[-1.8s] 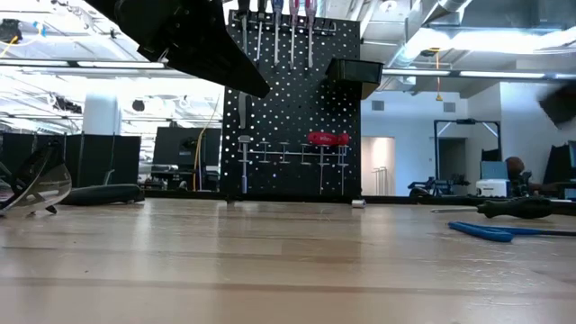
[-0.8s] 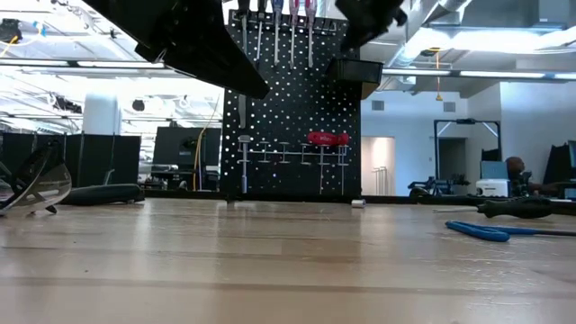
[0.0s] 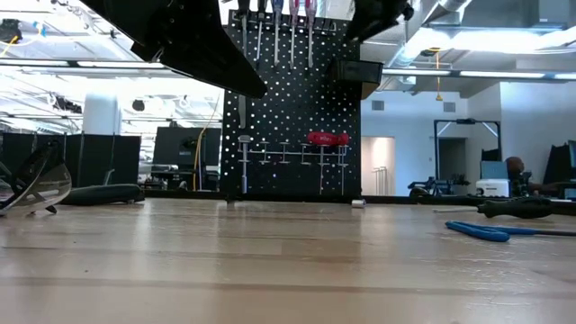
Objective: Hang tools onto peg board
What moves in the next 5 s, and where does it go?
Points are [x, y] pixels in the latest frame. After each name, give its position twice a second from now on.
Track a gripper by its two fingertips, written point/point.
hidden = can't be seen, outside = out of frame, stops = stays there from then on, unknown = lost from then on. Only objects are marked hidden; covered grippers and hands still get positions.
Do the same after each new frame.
blue T-handle hex key: [513, 232] [513, 232] [513, 232] [513, 232] [513, 232] [362, 189] [371, 222] [370, 222] [369, 220] [373, 221] [356, 219]
robot's left gripper: [258, 92]/[264, 93] [259, 91]/[265, 92] [256, 89]/[261, 90] [255, 85]/[260, 85] [266, 83]/[273, 81] [271, 80]/[280, 78] [270, 137]/[276, 135] [288, 205]/[288, 205] [286, 214]/[286, 214] [278, 244]/[278, 244] [282, 215]/[282, 215]
robot's right gripper: [345, 39]/[357, 39] [343, 41]/[355, 43] [367, 3]/[367, 10] outside/[541, 133] [494, 248]/[473, 240] [309, 150]/[311, 151] [370, 169]/[369, 171] [486, 172]/[478, 168] [479, 164]/[474, 161] [495, 205]/[486, 198] [493, 239]/[479, 228]

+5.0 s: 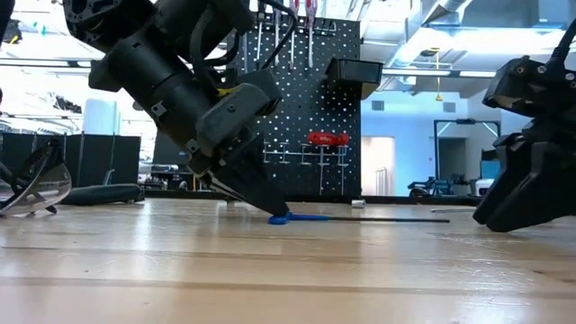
blue T-handle hex key: [356, 219] [351, 218] [345, 217] [339, 217] [342, 216] [350, 217] stops
robot's left gripper: [282, 215]/[282, 215] [278, 216]/[278, 216] [281, 192]/[282, 192] [272, 213]/[272, 213] [265, 222]/[265, 222] [261, 253]/[261, 253] [268, 227]/[268, 227] [245, 84]/[245, 84] [259, 150]/[259, 150] [289, 197]/[289, 197] [280, 218]/[280, 218]
robot's right gripper: [493, 239]/[479, 228] [491, 240]/[476, 229] [490, 238]/[474, 227] [486, 238]/[471, 226] [463, 223]/[454, 211] [421, 236]/[415, 230] [427, 240]/[427, 240] [407, 188]/[407, 188] [404, 157]/[403, 159] [401, 182]/[400, 184] [410, 192]/[408, 193]

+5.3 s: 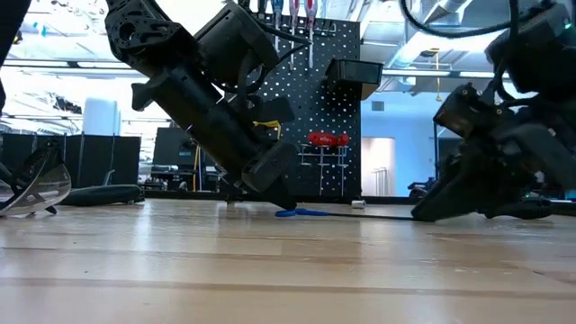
blue T-handle hex key: [352, 215] [352, 216] [352, 216] [350, 215] [346, 212] [346, 172] [353, 77] [356, 2] [345, 4] [333, 5] [329, 10]
robot's left gripper: [274, 230]/[274, 230] [270, 235]/[270, 235] [270, 241]/[270, 241] [270, 241]/[270, 241] [278, 172]/[278, 172] [267, 138]/[267, 138] [227, 117]/[227, 117] [219, 106]/[219, 106] [218, 100]/[218, 100] stops
robot's right gripper: [419, 214]/[411, 213] [417, 223]/[410, 217] [417, 196]/[416, 193] [423, 241]/[422, 239] [416, 237]/[416, 237] [400, 213]/[400, 213] [403, 117]/[403, 117] [374, 10]/[374, 10] [349, 14]/[349, 14] [344, 30]/[344, 30] [342, 39]/[342, 39]

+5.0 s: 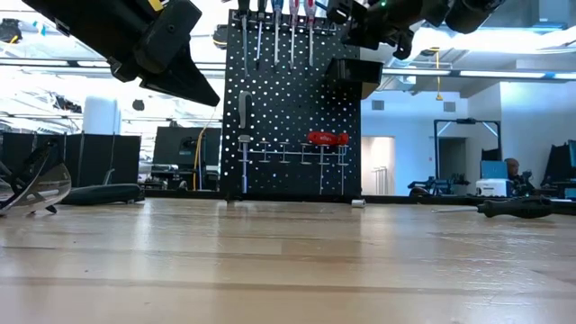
blue T-handle hex key: [329, 10] [326, 6] [328, 10] [327, 12] [321, 24] [331, 19] [327, 20] [322, 22] [321, 24] stops
robot's left gripper: [218, 100]/[218, 100] [218, 100]/[218, 100] [218, 100]/[218, 100] [218, 100]/[218, 100] [218, 100]/[218, 100] [218, 101]/[218, 101] [217, 101]/[217, 101] [217, 101]/[217, 101] [216, 100]/[216, 100] [211, 107]/[211, 107] [176, 160]/[188, 166]
robot's right gripper: [342, 39]/[342, 39] [335, 32]/[335, 32] [334, 45]/[334, 45] [330, 46]/[330, 46] [323, 42]/[332, 50] [331, 8]/[344, 21] [328, 23]/[342, 35] [318, 39]/[335, 49] outside outside [441, 44]/[416, 69]

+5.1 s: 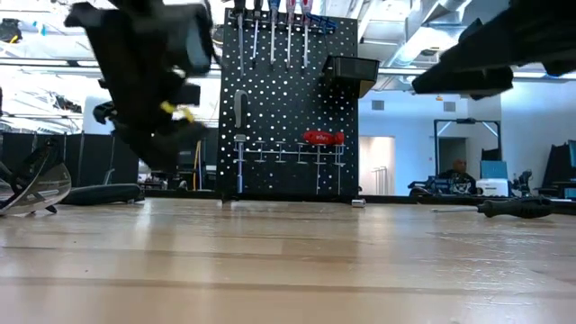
black-handled driver with thick shaft: [83, 195] [83, 195] [83, 195] [117, 164] [173, 112] [220, 63] [238, 51] [259, 47] [267, 59] [266, 82] [265, 90]
robot's left gripper: [157, 166]/[172, 174] [122, 171]/[137, 187] [100, 203]/[119, 206] [148, 159]/[156, 160] [221, 30]/[224, 20] [258, 19]/[260, 6] [266, 8]/outside [235, 83]/[238, 68] [202, 132]/[211, 124] stops
robot's right gripper: [444, 60]/[416, 84] [446, 67]/[419, 92] [444, 67]/[417, 92] [442, 65]/[419, 88] [371, 35]/[363, 63] outside/[297, 5] outside outside [261, 10]/[268, 11] [261, 45]/[268, 46] [262, 49]/[268, 52]

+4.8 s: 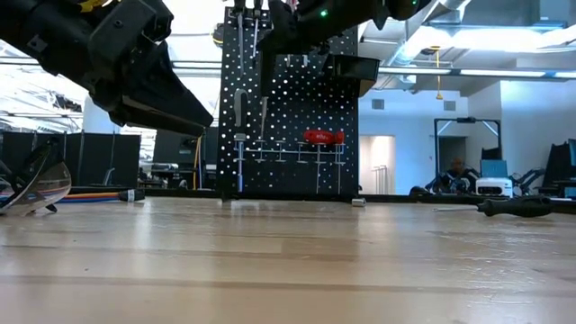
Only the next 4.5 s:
black-handled driver with thick shaft: [265, 87] [264, 99] [261, 119] [260, 135] stops
black screwdriver with thin shaft: [500, 209] [500, 209] [500, 209] [500, 209] [500, 209] [500, 209] [500, 209] [502, 209] [378, 171] [272, 115]
robot's left gripper: [203, 132]/[212, 124] [203, 132]/[212, 124] [203, 132]/[212, 124] [203, 132]/[212, 123] [204, 131]/[212, 122] [203, 131]/[212, 122] [205, 129]/[214, 119] [205, 129]/[214, 120] [226, 102]/[228, 95] [252, 76]/[252, 64]
robot's right gripper: [260, 46]/[267, 49] [257, 69]/[264, 71] [256, 75]/[266, 79] [252, 72]/[266, 77] [274, 27]/[283, 34] [437, 59]/[429, 70] [548, 184]/[534, 176] [561, 234]/[540, 225] [429, 210]/[420, 211] [269, 166]/[266, 170]

